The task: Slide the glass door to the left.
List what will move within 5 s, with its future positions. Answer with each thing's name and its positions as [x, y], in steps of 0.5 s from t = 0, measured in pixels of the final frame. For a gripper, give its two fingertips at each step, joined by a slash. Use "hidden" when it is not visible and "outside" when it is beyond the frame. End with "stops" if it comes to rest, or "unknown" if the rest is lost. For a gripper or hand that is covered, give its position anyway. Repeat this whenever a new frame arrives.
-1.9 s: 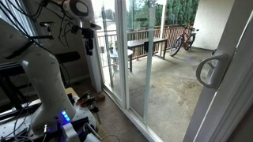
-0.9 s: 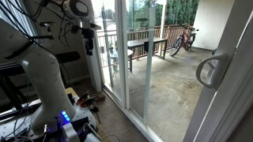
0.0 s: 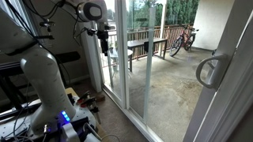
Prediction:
gripper: [106, 56]/[104, 53] [118, 56]/[116, 52] [123, 55]/[122, 50] [130, 57]/[128, 52] [131, 59]/[129, 54] [131, 59]/[129, 54] [137, 64]/[134, 58] [146, 75]/[138, 69] [163, 81]/[150, 75] [171, 84]/[158, 78] [172, 84]/[158, 78]

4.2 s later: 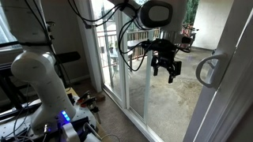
gripper: [169, 83]/[156, 76] [171, 84]/[158, 78] [173, 85]/[160, 78] [187, 89]/[172, 81] [193, 84]/[176, 78] [196, 79]/[179, 75] [199, 79]/[181, 75] [199, 77]/[181, 73] [201, 76]/[183, 72] [201, 72]/[184, 68] [201, 72]/[183, 68]

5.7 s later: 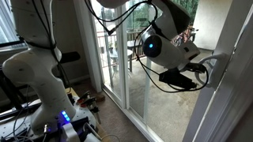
gripper: [200, 72]/[182, 69] [177, 74]/[163, 71] [163, 74]/[150, 72] [181, 75]/[166, 71] [202, 66]/[185, 60] [208, 68]/[191, 61] [201, 71]/[186, 65] [199, 72]/[183, 67] [196, 75]/[179, 72] [188, 72]/[173, 70] [192, 71]/[176, 68]

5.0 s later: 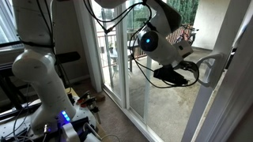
sliding glass door: [171, 64] [171, 64] [171, 64] [171, 64] [171, 64] [171, 64] [171, 64] [166, 64] [158, 64] [149, 63] [144, 63]
gripper: [192, 71]/[176, 68] [191, 75]/[175, 71] [199, 92]/[179, 86] [205, 81]/[184, 76] [204, 67]/[186, 64] [201, 69]/[184, 66] [200, 69]/[183, 66] [192, 72]/[177, 69] [180, 69]/[165, 68] [168, 66]/[155, 65] [161, 64]/[149, 63]

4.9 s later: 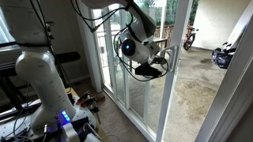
gripper: [162, 64]/[150, 63] [159, 66]/[147, 65] [158, 66]/[146, 65] [158, 66]/[146, 65] [154, 58]/[142, 58] [153, 61]/[141, 61] [157, 63]/[144, 62] [156, 57]/[144, 57] [161, 60]/[148, 59] [163, 59]/[151, 58] [161, 56]/[149, 56]

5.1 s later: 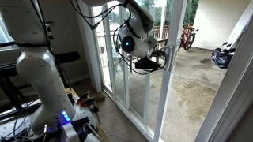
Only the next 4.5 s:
sliding glass door: [142, 62] [140, 62] [137, 61] [132, 59] [128, 57] [125, 55] [123, 55] stops
gripper: [161, 56]/[149, 56] [158, 56]/[147, 56] [153, 55]/[142, 56] [147, 54]/[136, 56] [140, 52]/[130, 54] [134, 50]/[125, 53] [132, 50]/[123, 52] [132, 54]/[123, 56] [127, 55]/[117, 57] [122, 60]/[112, 62]

